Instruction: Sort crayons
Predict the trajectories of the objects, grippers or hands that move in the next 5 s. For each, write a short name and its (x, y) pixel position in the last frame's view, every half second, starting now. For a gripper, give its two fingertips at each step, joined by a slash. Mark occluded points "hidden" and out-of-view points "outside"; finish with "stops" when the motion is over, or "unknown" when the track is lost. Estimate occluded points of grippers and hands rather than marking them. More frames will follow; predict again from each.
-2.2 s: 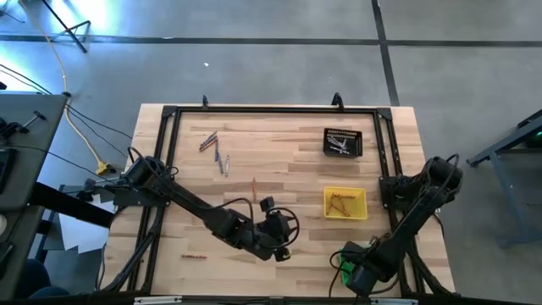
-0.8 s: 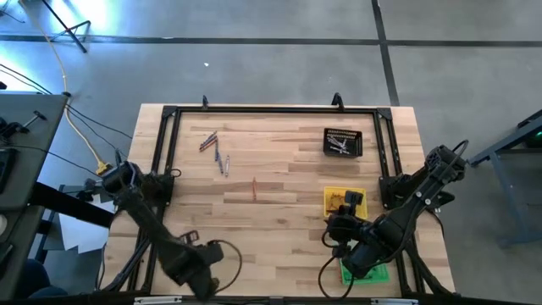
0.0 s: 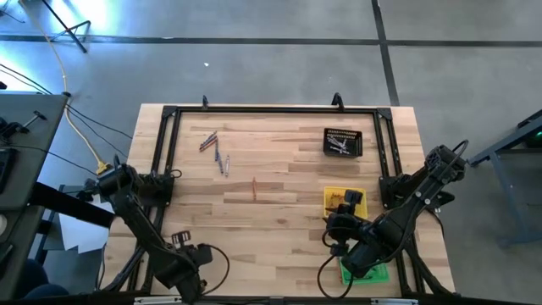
orange crayon: hidden hidden hidden hidden hidden hidden (261, 214) (264, 208) (258, 215) (261, 207) (271, 206)
robot's left gripper: (191, 256)/(192, 262) (191, 254)/(191, 258) (192, 253)/(192, 257) (191, 254)/(191, 258) (192, 264)/(192, 264) (227, 244)/(227, 244) (260, 219)/(260, 219) (266, 204)/(266, 204) (260, 216)/(260, 216) (262, 204)/(262, 204) (273, 207)/(273, 207)
robot's right gripper: (324, 217)/(326, 209) (323, 216)/(325, 209) (323, 217)/(325, 209) (323, 218)/(325, 210) (325, 219)/(328, 212) (331, 209)/(334, 202) (314, 204)/(318, 197) (294, 219)/(296, 211) (279, 209)/(279, 202) (275, 209)/(274, 201) (274, 209)/(273, 201)

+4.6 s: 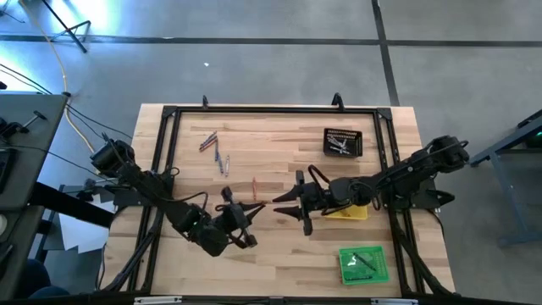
orange crayon: (263, 204) (273, 206) (277, 205) (277, 205) hidden hidden hidden hidden hidden hidden hidden
robot's left gripper: (264, 204)/(264, 204) (274, 206)/(274, 206) (279, 205)/(279, 205) (278, 203)/(280, 207) (275, 209)/(278, 216) (275, 210)/(277, 217) (274, 210)/(277, 217) (260, 188)/(264, 193) (250, 177)/(254, 179) (241, 180)/(244, 183) (231, 171)/(235, 174)
robot's right gripper: (274, 209)/(273, 201) (274, 209)/(273, 201) (274, 206)/(273, 202) (273, 202)/(273, 202) (320, 180)/(320, 180) (338, 196)/(338, 196) (337, 206)/(340, 201) (319, 203)/(321, 196) (321, 202)/(323, 195) stops

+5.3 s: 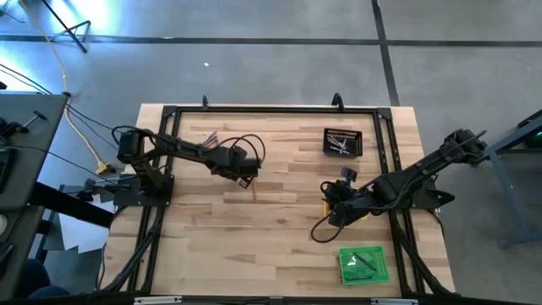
light gray crayon: hidden hidden hidden hidden hidden hidden (272, 177) (275, 162) (278, 146) (287, 146) (296, 161)
robot's left gripper: (230, 167)/(234, 169) (229, 165)/(232, 168) (226, 166)/(229, 169) (225, 170)/(228, 173) (225, 172)/(225, 173) (226, 169)/(226, 169) (267, 181)/(267, 181) (280, 171)/(280, 171) (276, 147)/(276, 147) (287, 147)/(287, 147) (295, 164)/(295, 164)
robot's right gripper: (323, 199)/(325, 191) (323, 199)/(325, 191) (323, 199)/(325, 191) (324, 199)/(326, 191) (324, 199)/(326, 191) (331, 197)/(333, 190) (329, 183)/(333, 177) (325, 174)/(329, 169) (321, 157)/(326, 151) (324, 158)/(329, 153) (309, 166)/(312, 159)

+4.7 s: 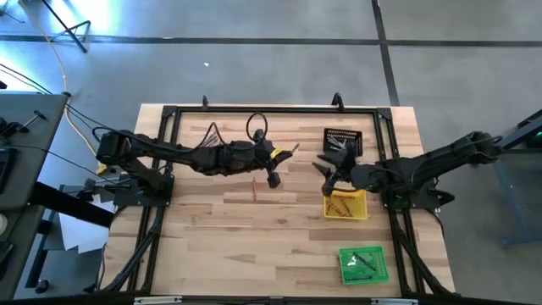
light gray crayon: (293, 151) (297, 168) (299, 167) (300, 167) (300, 166) (300, 165) hidden hidden hidden hidden hidden
robot's left gripper: (291, 153)/(291, 153) (297, 168)/(297, 168) (298, 168)/(298, 168) (299, 168)/(299, 168) (299, 170)/(299, 170) (298, 166)/(299, 167) (296, 163)/(298, 169) (295, 166)/(297, 173) (295, 168)/(297, 174) (287, 167)/(289, 173) (232, 161)/(235, 165)
robot's right gripper: (313, 162)/(317, 156) (307, 168)/(309, 161) (305, 171)/(307, 164) (301, 169)/(303, 161) (296, 165)/(298, 159) (297, 162)/(297, 161) (315, 133)/(315, 133) (342, 131)/(342, 131) (342, 135)/(343, 134) (335, 135)/(339, 133) (310, 148)/(313, 144)

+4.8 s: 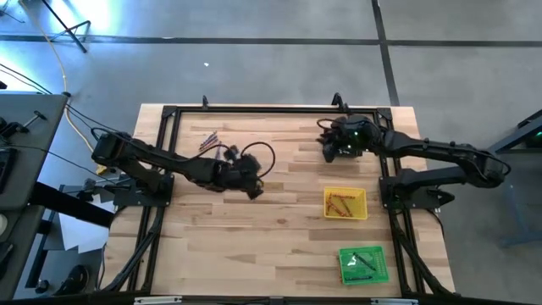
robot's left gripper: (256, 163)/(259, 168) (214, 163)/(219, 166) (214, 163)/(218, 166) (215, 162)/(219, 165) (216, 163)/(220, 166) (216, 165)/(221, 167) (217, 169)/(222, 170) (214, 172)/(218, 173) (214, 171)/(219, 173) stops
robot's right gripper: (318, 139)/(321, 136) (305, 160)/(307, 155) (304, 164)/(306, 160) stops

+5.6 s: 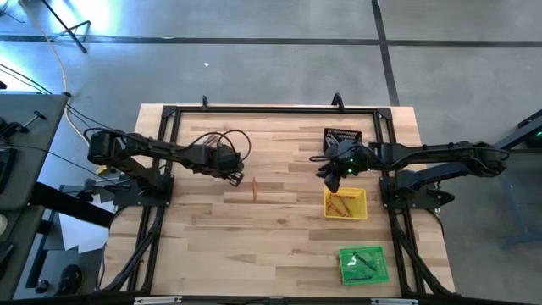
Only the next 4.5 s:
dark green crayon: hidden (275, 164) (277, 167) (279, 172) (280, 178) (283, 181) (288, 183) (290, 183) (302, 181) (337, 235)
robot's left gripper: (227, 169)/(227, 169) (263, 171)/(263, 171) (278, 172)/(278, 172) (280, 181)/(280, 181) (279, 187)/(279, 187) (280, 186)/(280, 186) (290, 190)/(290, 190) (289, 187)/(289, 188) (286, 185)/(288, 192) (284, 191)/(286, 197)
robot's right gripper: (316, 175)/(318, 171) (303, 171)/(304, 166) (302, 182)/(302, 176) (290, 185)/(290, 179) (283, 182)/(284, 176) (283, 182)/(284, 176) (283, 184)/(284, 178) (284, 180)/(284, 180) (291, 172)/(291, 172) (326, 229)/(326, 229)

